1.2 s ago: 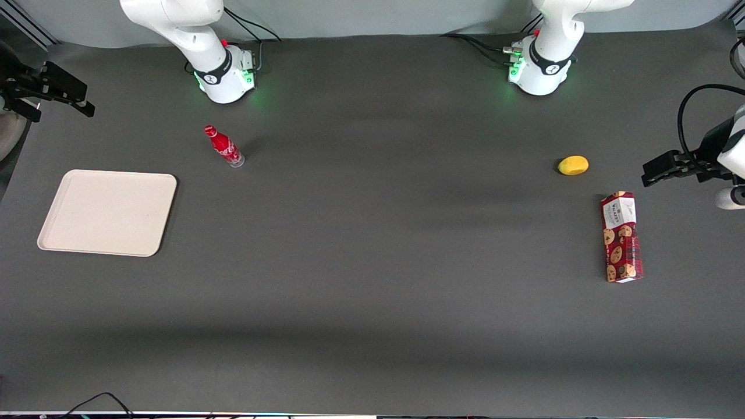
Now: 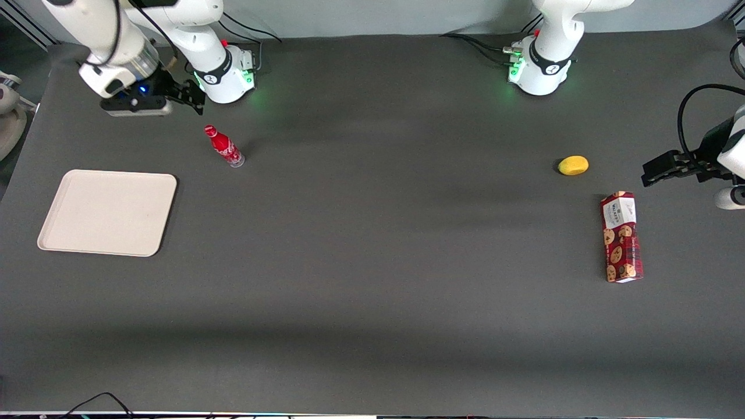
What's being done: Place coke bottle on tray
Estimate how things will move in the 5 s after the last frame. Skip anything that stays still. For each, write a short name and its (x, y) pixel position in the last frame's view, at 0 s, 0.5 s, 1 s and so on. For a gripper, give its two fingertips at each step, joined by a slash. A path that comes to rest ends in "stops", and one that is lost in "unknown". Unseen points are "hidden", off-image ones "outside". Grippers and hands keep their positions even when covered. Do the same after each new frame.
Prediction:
red coke bottle: (226, 147) (226, 147) (226, 147) (226, 147) (228, 148) (180, 148) (97, 143) (32, 168) (32, 194) (49, 205) (49, 205)
gripper: (165, 115)/(201, 114) (189, 137)/(219, 137) (195, 139)/(224, 140) (208, 137)/(224, 137) (212, 136)/(221, 136) (169, 136)/(181, 135) (62, 129)/(77, 125) outside (12, 196)/(25, 190) (21, 197)/(33, 191) (12, 202)/(40, 188)

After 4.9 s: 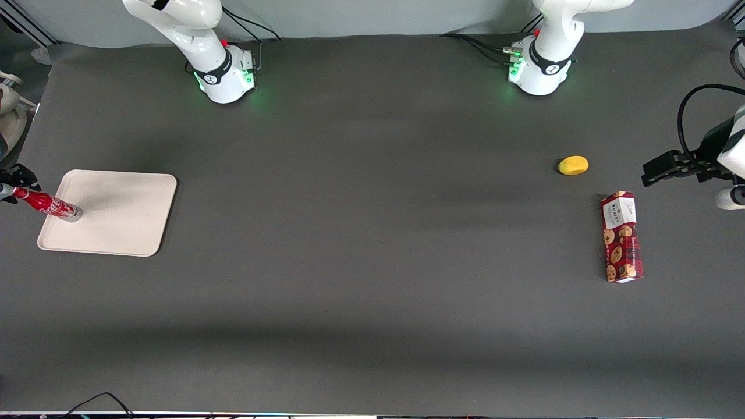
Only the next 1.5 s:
gripper: (16, 199)/(38, 189) outside/(32, 183) (28, 150)/(71, 136) (90, 123)/(137, 119)

